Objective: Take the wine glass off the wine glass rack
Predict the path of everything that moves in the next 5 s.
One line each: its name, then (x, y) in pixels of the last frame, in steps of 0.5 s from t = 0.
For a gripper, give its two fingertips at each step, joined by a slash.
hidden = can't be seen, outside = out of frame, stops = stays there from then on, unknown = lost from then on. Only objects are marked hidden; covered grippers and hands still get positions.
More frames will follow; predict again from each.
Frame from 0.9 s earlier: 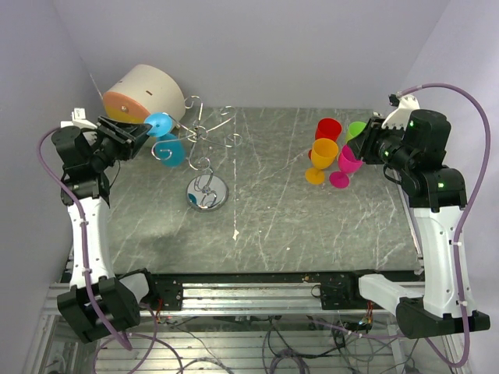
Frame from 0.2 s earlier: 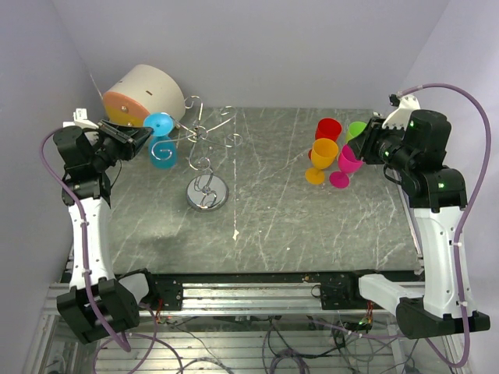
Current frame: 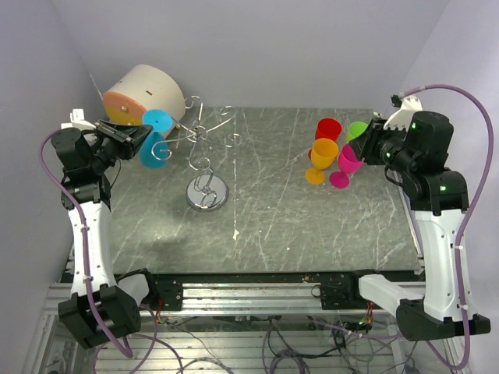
blue plastic wine glass: (154, 143) (154, 138) (164, 132) (171, 133) (173, 137) (166, 145) (143, 151) (129, 140) (160, 116) (197, 121) (227, 165)
robot's left gripper: (150, 128)/(150, 128) (146, 123)/(146, 123) (159, 113)/(159, 113) (161, 119)/(161, 119) (161, 128)/(161, 128) (158, 135)/(158, 135) (140, 143)/(140, 143) (126, 134)/(126, 134) (139, 111)/(139, 111) (167, 136)/(167, 136) (185, 193)/(185, 193)
robot's right gripper: (351, 142)/(359, 142) (352, 139)/(359, 140) (352, 137)/(360, 137) (352, 137)/(359, 138) (353, 138)/(360, 138) (352, 139)/(360, 139) (352, 140)/(360, 140) (350, 141)/(357, 141) (328, 138)/(332, 136) (312, 142)/(312, 136) (296, 168)/(290, 152)

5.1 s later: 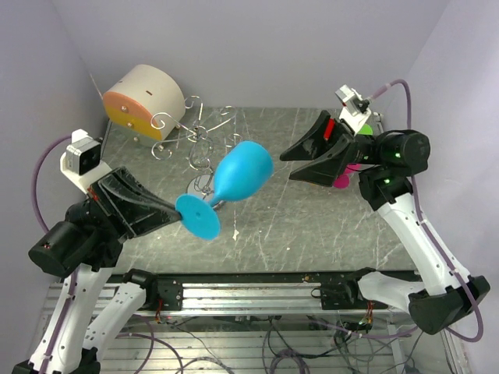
blue plastic wine glass: (233, 181) (233, 192) (234, 200) (242, 182) (292, 104) (400, 77) (423, 148) (393, 172) (381, 174) (371, 166) (372, 162)
robot's left gripper: (182, 211)/(182, 211) (177, 231)/(177, 231) (178, 232)/(178, 232) (182, 225)/(181, 227) (185, 196)/(187, 201) (180, 200)/(183, 202) (177, 204)/(181, 205) (170, 213)/(176, 213) (166, 217)/(171, 218) stops
robot's right gripper: (289, 173)/(281, 156) (280, 189)/(267, 169) (277, 202)/(262, 181) (273, 204)/(272, 202) (304, 119)/(305, 117) (389, 69)/(390, 69) (419, 138)/(420, 138) (383, 167)/(384, 168) (373, 168)/(374, 168) (365, 155)/(373, 159) (376, 132)/(387, 137)

